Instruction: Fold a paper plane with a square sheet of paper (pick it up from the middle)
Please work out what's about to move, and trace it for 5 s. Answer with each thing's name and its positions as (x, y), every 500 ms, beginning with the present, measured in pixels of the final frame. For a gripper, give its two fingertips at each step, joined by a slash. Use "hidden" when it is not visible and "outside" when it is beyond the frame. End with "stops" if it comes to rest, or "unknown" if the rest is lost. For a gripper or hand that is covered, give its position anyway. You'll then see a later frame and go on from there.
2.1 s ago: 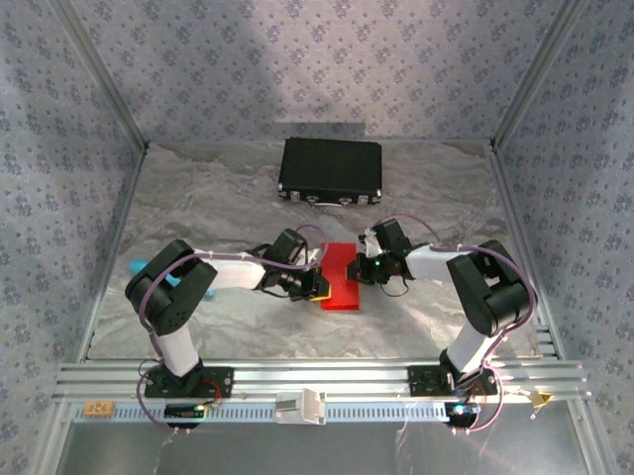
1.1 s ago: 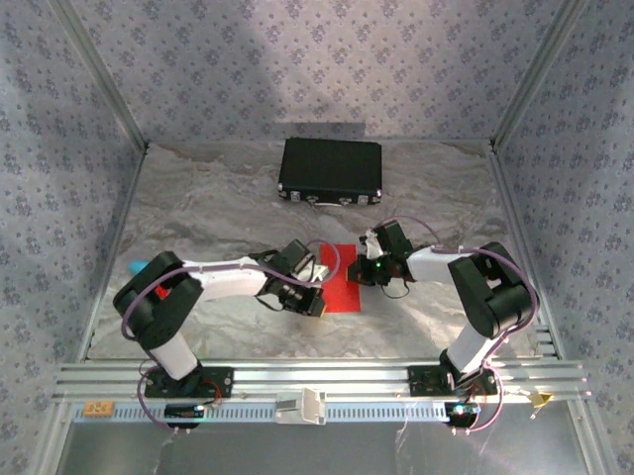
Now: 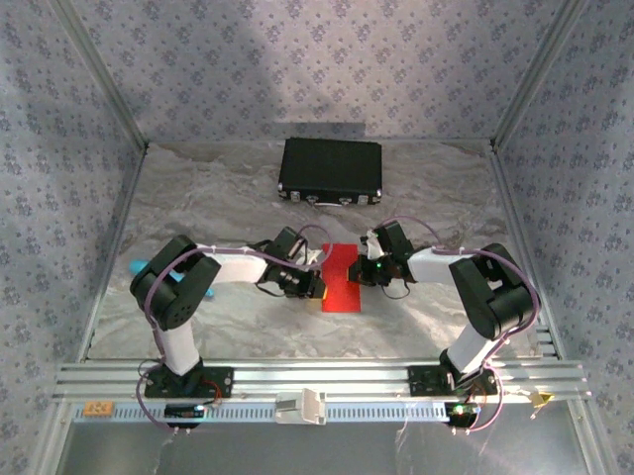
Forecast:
robot's left gripper: (324, 297)/(325, 297) (330, 274)/(330, 274) (332, 275)/(333, 275) (334, 257)/(335, 257) (331, 268)/(332, 267) (328, 268)/(329, 268) (333, 254)/(334, 254) stops
robot's right gripper: (349, 278)/(350, 278) (350, 278)/(350, 278) (350, 278)/(350, 278) (350, 278)/(350, 278) (350, 278)/(350, 278) (350, 278)/(350, 278) (351, 279)/(351, 279) (355, 284)/(363, 288) (357, 308)/(366, 314) (357, 310)/(364, 314) (351, 301)/(359, 306)

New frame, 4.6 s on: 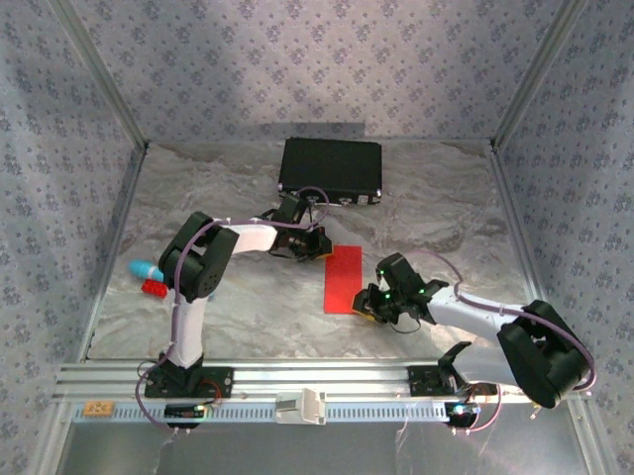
robot's left gripper: (332, 254)/(332, 253) (332, 253)/(332, 253) (332, 253)/(332, 253) (332, 253)/(333, 253) (329, 253)/(339, 250) (327, 256)/(336, 258) (345, 282)/(357, 298) (344, 289)/(358, 312) (343, 287)/(353, 304) (348, 294)/(349, 297) (345, 290)/(345, 290)
robot's right gripper: (354, 308)/(361, 312) (349, 298)/(358, 303) (348, 289)/(357, 295) (347, 281)/(354, 287) (353, 282)/(354, 283) (353, 276)/(356, 279) (353, 274)/(355, 275) (353, 273)/(355, 274) (353, 273)/(355, 274) (356, 272)/(358, 274) (373, 268)/(377, 272)

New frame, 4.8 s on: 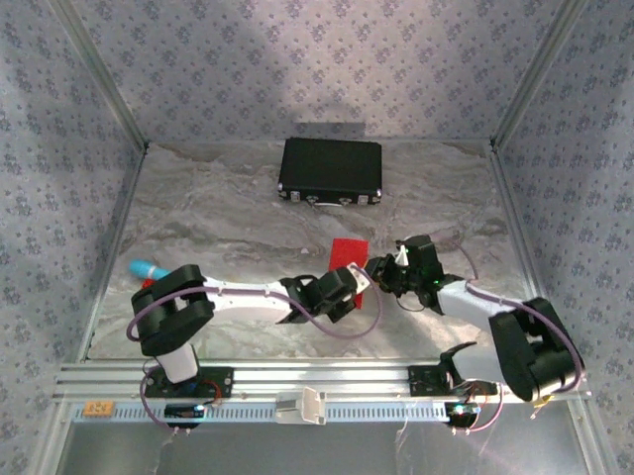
robot's left gripper: (347, 293)/(347, 293) (349, 285)/(349, 285) (351, 287)/(351, 287) (351, 289)/(351, 289) (352, 287)/(352, 287) (349, 285)/(349, 285) (341, 278)/(341, 278) stops
robot's right gripper: (363, 270)/(367, 274) (377, 273)/(380, 276) (359, 296)/(359, 296) (367, 296)/(367, 296) (365, 292)/(365, 292) stops

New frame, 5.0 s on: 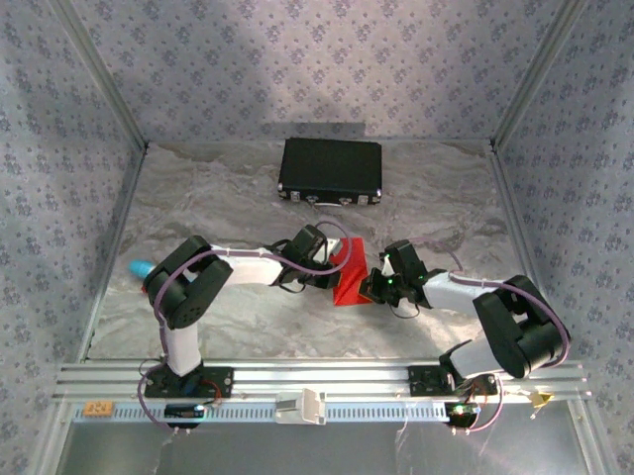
robot's right gripper: (360, 291)/(360, 291) (360, 291)/(360, 291) (360, 291)/(360, 291) (360, 291)/(361, 291) (362, 288)/(362, 288) (351, 276)/(352, 276) (344, 273)/(344, 273) (348, 283)/(348, 283) (350, 267)/(350, 267) (357, 275)/(357, 275) (363, 269)/(363, 269)

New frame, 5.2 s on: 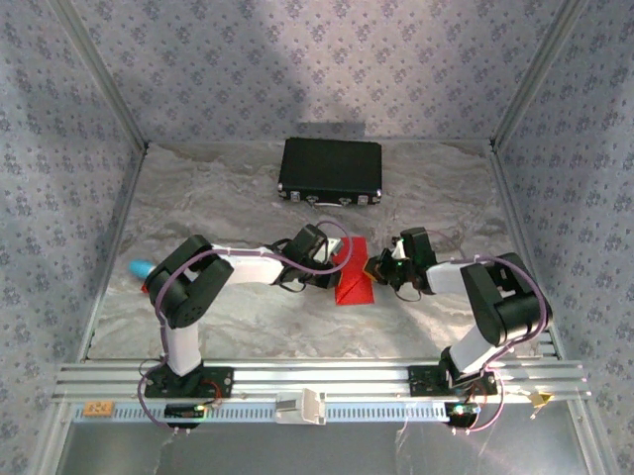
robot's left gripper: (338, 280)/(338, 280) (338, 280)/(338, 280) (338, 280)/(338, 280) (338, 280)/(338, 280) (331, 271)/(338, 273) (356, 278)/(358, 278) (355, 293)/(356, 293) (354, 292)/(355, 292) (350, 293)/(351, 293) (348, 296)/(348, 296) (337, 301)/(338, 301)

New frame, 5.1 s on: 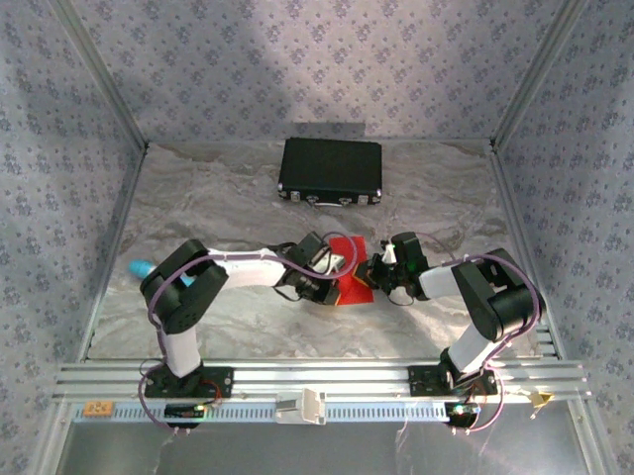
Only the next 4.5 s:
robot's left gripper: (336, 301)/(336, 301) (350, 288)/(351, 288) (347, 297)/(348, 297) (337, 305)/(337, 305) (348, 293)/(348, 293) (351, 290)/(352, 291) (348, 293)/(348, 293) (349, 292)/(352, 293) (345, 294)/(345, 294) (345, 294)/(345, 294)

